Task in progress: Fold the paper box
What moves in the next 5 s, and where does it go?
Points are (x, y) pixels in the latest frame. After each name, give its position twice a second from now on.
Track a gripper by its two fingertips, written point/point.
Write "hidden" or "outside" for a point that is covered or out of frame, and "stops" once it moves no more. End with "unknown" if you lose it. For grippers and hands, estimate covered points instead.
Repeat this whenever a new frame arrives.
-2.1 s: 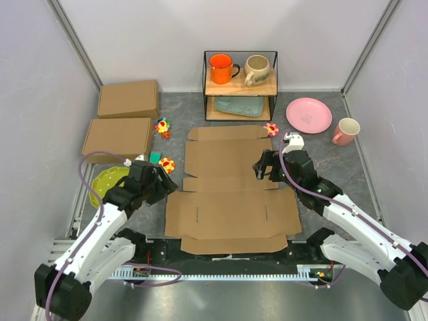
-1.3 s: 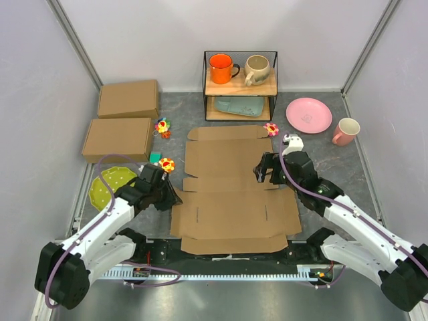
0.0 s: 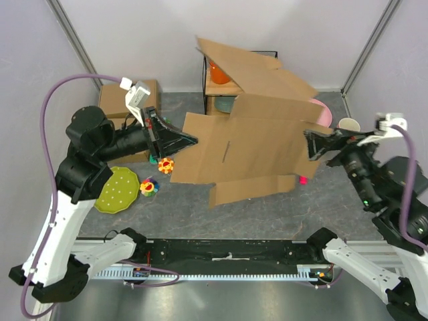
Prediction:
unfolded brown cardboard box: (249, 130) (287, 162) (267, 189) (259, 191) (259, 191) (261, 190) (258, 182) (254, 160) (257, 161) (248, 184) (241, 192)
robot's left gripper: (198, 139)/(198, 139) (224, 147)/(224, 147) (223, 136)/(228, 140) (185, 151)/(207, 149) (189, 219)/(204, 204) (214, 213)/(222, 202) (210, 196)/(210, 196) (218, 157)/(218, 157) (216, 149)/(216, 149) (203, 157)/(214, 157) (170, 165)/(187, 158)
robot's right gripper: (308, 128)/(335, 127) (330, 134)/(359, 138) (324, 143)/(350, 145) (304, 150)/(329, 151) (288, 151)/(311, 152) (283, 154)/(306, 154) (287, 152)/(311, 152) (308, 134)/(334, 132) (322, 136)/(345, 130) (316, 145)/(339, 139) (294, 151)/(316, 146)

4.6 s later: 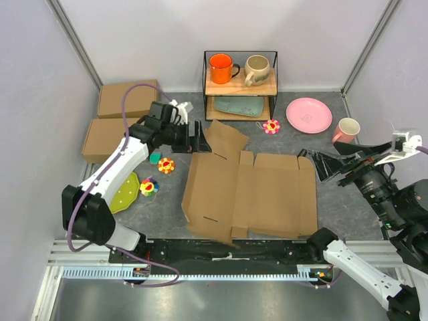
unfolded brown cardboard box: (245, 189) (242, 192) (245, 192) (248, 187) (239, 148) (243, 122) (282, 130) (268, 178) (251, 184) stops
robot's left gripper: (194, 151)/(210, 151) (168, 183)/(184, 173) (163, 213)/(176, 197) (181, 205)/(185, 199) (187, 182)/(187, 182) (205, 118)/(205, 118) (202, 131)/(202, 131) (223, 140)/(226, 140) (177, 133)/(196, 128) (178, 186)/(193, 175) (192, 180)/(200, 175)
robot's right gripper: (311, 147)/(333, 140) (289, 152)/(311, 147) (277, 153)/(297, 150) (276, 154)/(296, 151) (281, 154)/(302, 149) (308, 139)/(332, 134) (350, 140)/(375, 134) (330, 149)/(355, 142) (308, 153)/(332, 146) (281, 153)/(303, 147) (277, 152)/(298, 146)

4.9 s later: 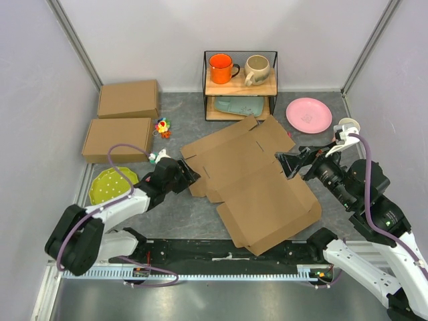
unfolded brown cardboard box: (251, 184) (247, 179) (238, 187) (229, 195) (235, 188) (236, 190) (238, 197) (244, 201) (242, 193) stops
robot's left gripper: (189, 182)/(199, 176) (193, 168)/(193, 168) (189, 150)/(189, 150) (185, 154)/(185, 154) (191, 153)/(191, 153) (195, 150)/(195, 150) (194, 158)/(194, 158) (197, 166)/(197, 166) stops
robot's right gripper: (277, 152)/(298, 146) (278, 153)/(299, 148) (279, 156)/(300, 150) (278, 158)/(299, 153) (280, 155)/(302, 154) (272, 156)/(294, 155) (269, 157)/(290, 155) (264, 151)/(285, 151) (254, 143)/(276, 140) (235, 135)/(255, 124) (230, 134)/(246, 121)

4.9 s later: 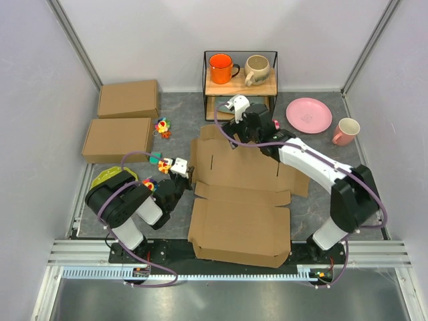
unfolded brown cardboard box: (244, 195) (244, 195) (244, 196) (244, 197) (238, 197) (226, 196) (218, 197) (225, 203) (231, 209) (228, 214) (227, 215)
robot's left gripper: (194, 166)/(194, 166) (194, 166)/(194, 166) (194, 166)/(194, 166) (194, 166)/(194, 166) (194, 167)/(194, 167) (195, 150)/(204, 153) (182, 146)/(196, 148) (174, 130)/(189, 130) (188, 135)/(202, 140) (199, 135)/(206, 140) (207, 112)/(207, 112)
robot's right gripper: (230, 136)/(247, 123) (233, 134)/(248, 122) (233, 134)/(239, 128) (226, 143)/(238, 131) (229, 141)/(234, 136) (238, 142)/(238, 142) (243, 145)/(243, 145) (230, 150)/(230, 150) (240, 149)/(240, 149) (236, 151)/(236, 151) (235, 153)/(235, 153)

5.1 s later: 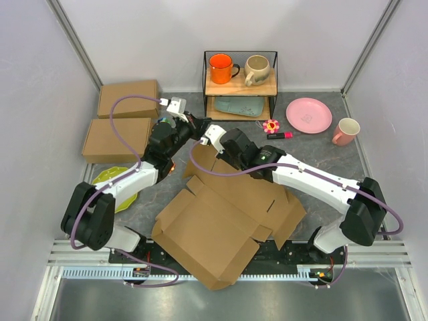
unfolded brown cardboard box: (227, 215) (227, 215) (227, 215) (227, 215) (227, 215) (227, 216) (229, 216) (234, 218) (231, 221) (230, 225) (242, 205)
robot's left gripper: (211, 118)/(211, 118) (212, 140)/(212, 140) (217, 157)/(217, 157) (189, 169)/(194, 169) (179, 189)/(191, 187) (187, 183)/(194, 182) (199, 183)/(200, 183) (215, 195)/(220, 197) (205, 180)/(214, 183) (182, 173)/(192, 173) (168, 159)/(179, 156)
robot's right gripper: (234, 153)/(234, 153) (234, 152)/(234, 152) (235, 153)/(235, 153) (234, 154)/(234, 154) (234, 154)/(234, 154) (234, 155)/(234, 155) (233, 155)/(233, 155) (234, 156)/(234, 156) (233, 157)/(233, 157) (231, 161)/(231, 161) (236, 154)/(236, 154)

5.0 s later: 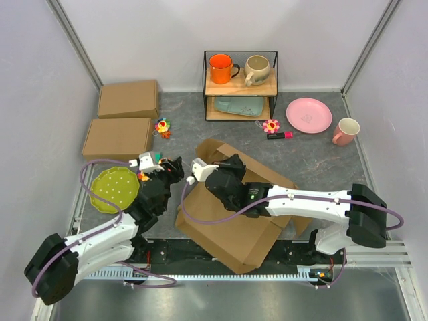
unfolded brown cardboard box: (242, 205) (244, 204) (243, 206) (242, 207) (242, 207) (241, 206) (238, 204) (242, 216) (245, 217) (245, 218) (246, 214)
robot's left gripper: (168, 160)/(179, 157) (182, 151)/(192, 148) (185, 144)/(196, 143) (186, 149)/(200, 151) (200, 153)/(209, 157) (209, 147)/(209, 147) (214, 141)/(214, 141) (212, 151)/(212, 151) (210, 157)/(210, 157) (205, 163)/(209, 165) (205, 166)/(211, 169)
robot's right gripper: (236, 154)/(236, 154) (239, 158)/(239, 158) (239, 150)/(239, 150) (244, 149)/(244, 149) (242, 150)/(242, 150) (246, 148)/(246, 148) (250, 144)/(250, 144) (248, 149)/(250, 147) (252, 155)/(252, 155) stops

